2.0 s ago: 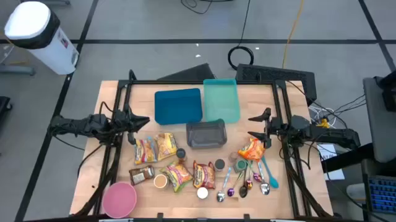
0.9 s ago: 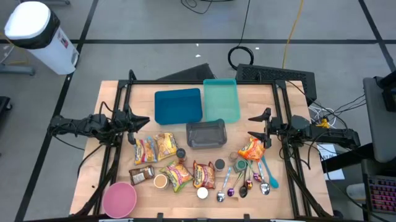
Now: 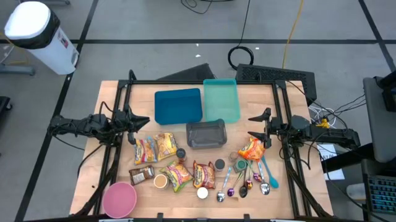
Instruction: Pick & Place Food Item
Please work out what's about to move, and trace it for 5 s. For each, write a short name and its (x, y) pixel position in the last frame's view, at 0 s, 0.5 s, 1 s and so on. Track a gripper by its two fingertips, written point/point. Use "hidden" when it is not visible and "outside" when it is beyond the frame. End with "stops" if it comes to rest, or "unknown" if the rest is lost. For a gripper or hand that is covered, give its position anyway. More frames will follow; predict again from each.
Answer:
yellow and blue snack bag: (145, 150) (145, 150) (145, 150) (145, 150) (145, 150) (145, 150) (145, 150) (146, 150) (147, 150) (149, 137) (157, 108)
robot's left gripper: (150, 118)/(150, 120) (150, 118)/(150, 120) (150, 117)/(150, 119) (148, 120)/(149, 126) (158, 121)/(161, 134) (136, 132)/(143, 139) (137, 139)/(143, 145) (137, 139)/(141, 144) (139, 141)/(139, 141) (147, 134)/(147, 134) (148, 101)/(148, 101)

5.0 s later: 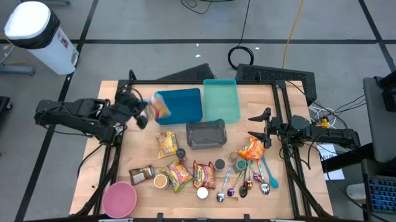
yellow and blue snack bag: (157, 108) (163, 95) (166, 107) stops
yellow snack bag: (167, 145) (167, 145) (167, 145) (167, 145) (167, 145) (168, 145) (168, 145) (166, 138) (165, 119) (172, 105) (170, 105)
robot's left gripper: (148, 101)/(148, 101) (155, 88)/(155, 88) (154, 93)/(155, 93) (168, 115)/(171, 120) (154, 130)/(160, 136) (154, 132)/(160, 138) (157, 134)/(159, 136) (158, 131)/(158, 131) (158, 113)/(159, 113) (167, 94)/(167, 94) (164, 98)/(164, 98)

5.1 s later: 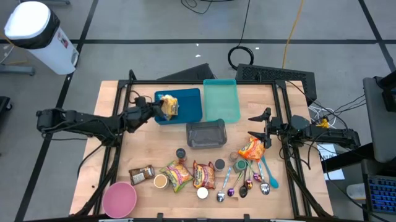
robot's left gripper: (165, 100)/(165, 100) (165, 107)/(166, 107) (161, 110)/(161, 110) (160, 108)/(165, 111) (159, 101)/(165, 107) (165, 96)/(170, 106) (168, 93)/(174, 102) (171, 96)/(177, 105) stops
robot's right gripper: (247, 133)/(248, 121) (247, 133)/(248, 121) (247, 133)/(248, 121) (247, 133)/(248, 121) (247, 133)/(248, 121) (247, 131)/(248, 120) (255, 118)/(255, 109) (249, 130)/(251, 128) (264, 139)/(273, 138) (257, 141)/(267, 139) (248, 145)/(255, 140)

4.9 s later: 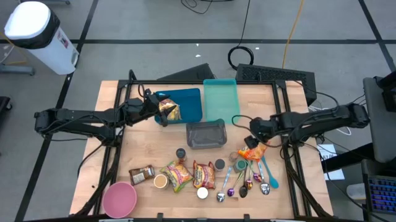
orange snack bag: (254, 149) (254, 149) (256, 149) (247, 138) (230, 124) (220, 121) (216, 119) (215, 117) (215, 117) (214, 117) (212, 113)
robot's left gripper: (171, 96)/(177, 105) (171, 96)/(177, 105) (171, 96)/(177, 105) (171, 96)/(177, 105) (173, 94)/(178, 103) (194, 98)/(197, 108) (207, 104)/(209, 113) (208, 103)/(211, 111) (211, 104)/(213, 112) (212, 107)/(213, 110) (210, 105)/(210, 105)
robot's right gripper: (248, 144)/(256, 140) (252, 144)/(256, 140) (255, 144)/(256, 143) (249, 133)/(249, 133) (234, 119)/(234, 119) (218, 119)/(218, 119) (216, 117)/(216, 117) (216, 115)/(216, 115) stops

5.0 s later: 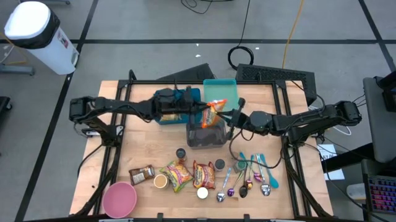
orange snack bag: (212, 113) (195, 101) (177, 94) (177, 96) (178, 98) stops
robot's left gripper: (210, 105)/(210, 105) (193, 91)/(193, 91) (179, 88)/(179, 88) (170, 91)/(170, 91) (168, 90)/(169, 91) (162, 84)/(170, 90) (171, 95)/(177, 105) (173, 135)/(171, 147) (165, 148)/(165, 158) (172, 158)/(172, 167) (173, 161)/(173, 169)
robot's right gripper: (217, 113)/(217, 113) (219, 117)/(221, 112) (219, 117)/(221, 112) (219, 117)/(221, 112) (219, 117)/(221, 112) (219, 117)/(221, 112) (218, 119)/(220, 114) (218, 128)/(219, 122) stops

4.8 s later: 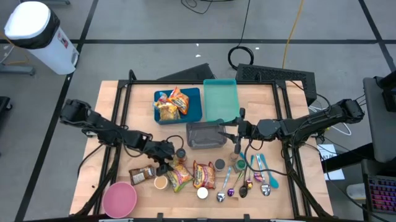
green and pink snack bag: (178, 176) (178, 175) (176, 171) (170, 160) (177, 115) (185, 93) (187, 96) (188, 100) stops
robot's left gripper: (173, 160)/(173, 170) (173, 162)/(173, 166) (172, 163)/(172, 163) (164, 152)/(164, 153) (171, 109)/(171, 109) (181, 87)/(181, 87) (184, 92)/(184, 92) (186, 92)/(187, 92) (183, 85)/(188, 90) (178, 75)/(185, 84) (185, 86)/(190, 96)

